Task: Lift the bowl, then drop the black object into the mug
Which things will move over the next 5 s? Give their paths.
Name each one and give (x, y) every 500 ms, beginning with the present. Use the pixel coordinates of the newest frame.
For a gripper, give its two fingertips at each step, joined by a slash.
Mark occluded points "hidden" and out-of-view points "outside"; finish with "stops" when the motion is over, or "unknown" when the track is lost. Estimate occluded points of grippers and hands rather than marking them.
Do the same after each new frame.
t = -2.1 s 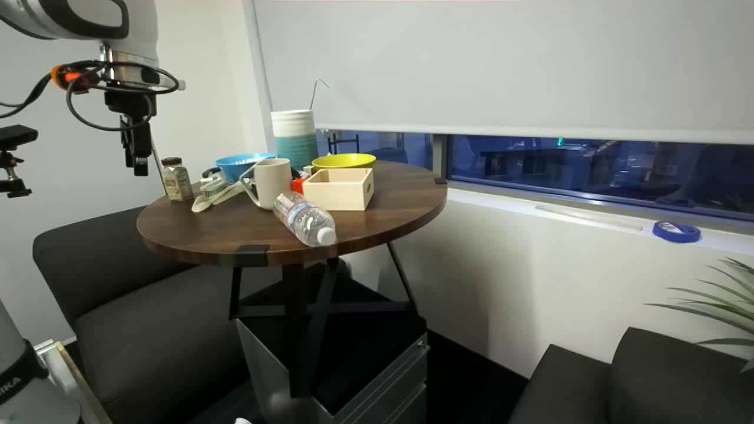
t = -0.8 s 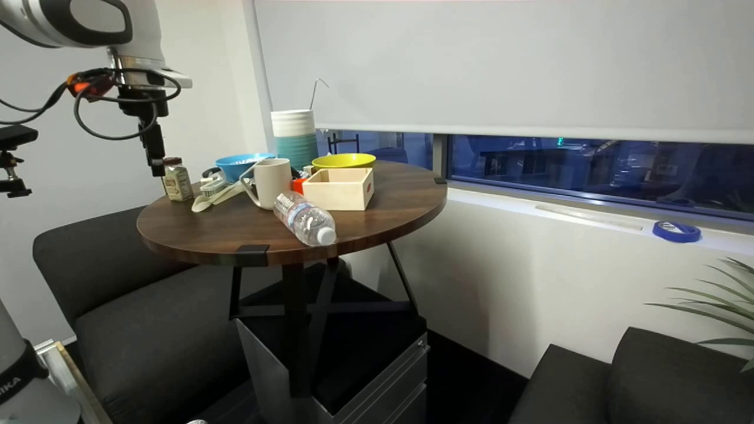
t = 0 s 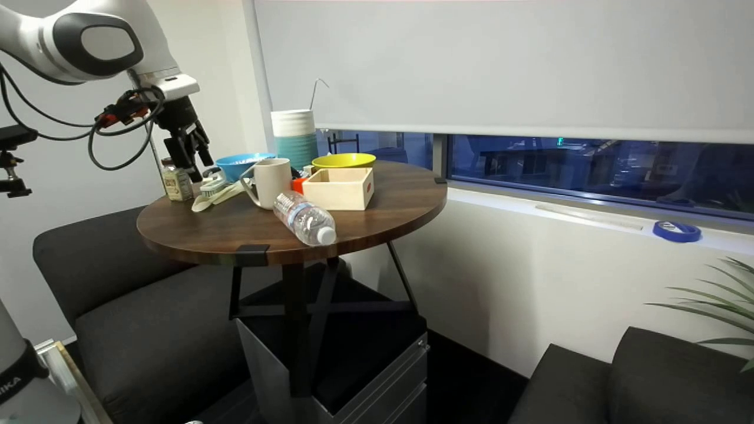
patterned white paper bowl: (280, 185) (280, 185) (280, 185) (280, 185) (280, 185) (280, 185) (281, 183) (282, 180) (283, 178) (284, 172) (282, 158)
small black object: (289, 178) (289, 178) (289, 178) (289, 178) (289, 178) (289, 178) (289, 177) (289, 175) (289, 173) (289, 167) (286, 153)
gripper: (198, 181)/(209, 166) (201, 181)/(212, 165) (217, 185)/(227, 168) (230, 190)/(242, 172) (242, 192)/(254, 174) (249, 194)/(260, 178) (255, 195)/(263, 183) (264, 189)/(265, 188) (268, 185)/(268, 185) (271, 180)/(272, 179) (268, 165)/(269, 164)

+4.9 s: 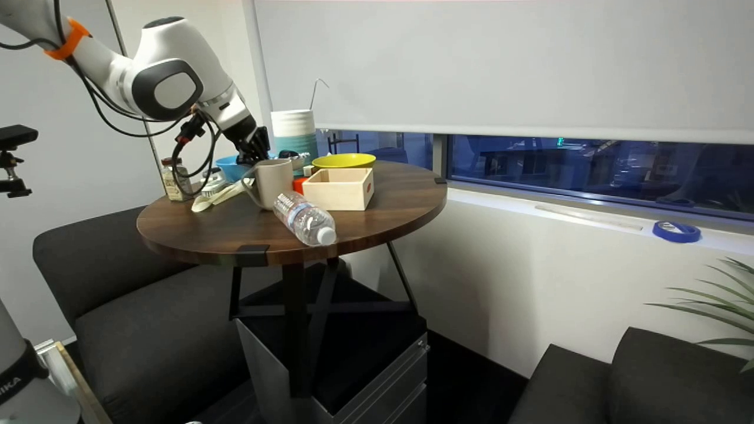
patterned white paper bowl: (283, 163) (278, 145) (272, 134) (267, 124) (273, 126) (278, 128) stops
small black object: (287, 158) (282, 140) (276, 128) (271, 117) (275, 119) (278, 120) hidden hidden hidden hidden hidden
gripper: (269, 171)/(270, 170) (266, 149)/(266, 148) (251, 132)/(252, 131) (254, 131)/(254, 130) (267, 133)/(268, 133) (270, 132)/(270, 132) (268, 132)/(268, 131) (270, 133)/(270, 132) (271, 131)/(271, 130) (270, 129)/(270, 129) (271, 123)/(271, 123)

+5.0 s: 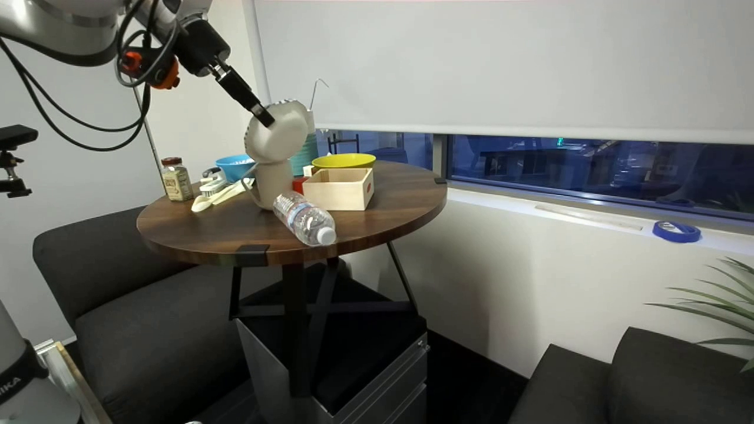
patterned white paper bowl: (277, 132) (277, 130) (279, 128) (280, 127) (282, 126) (283, 123) (283, 122) (284, 122) (285, 120) stops
gripper: (271, 123)/(271, 123) (271, 120)/(271, 120) (273, 117)/(273, 117) (274, 115)/(274, 115) (275, 113)/(275, 113) (277, 109)/(277, 109) stops

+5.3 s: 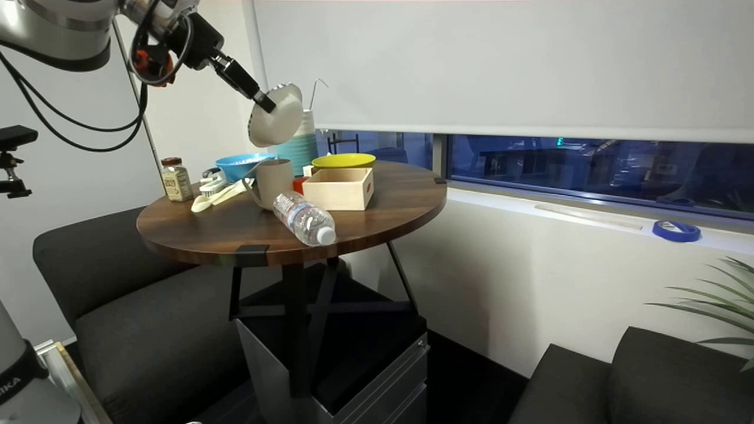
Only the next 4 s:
patterned white paper bowl: (276, 115) (259, 114) (237, 127) (216, 152) (210, 179) (214, 195) (215, 201) stops
gripper: (272, 109)/(272, 109) (256, 113)/(256, 112) (230, 134)/(230, 133) (208, 160)/(208, 159) (206, 187)/(206, 186) (205, 202)/(205, 202) (203, 207)/(210, 197) (198, 180)/(207, 163) (204, 139)/(200, 129)

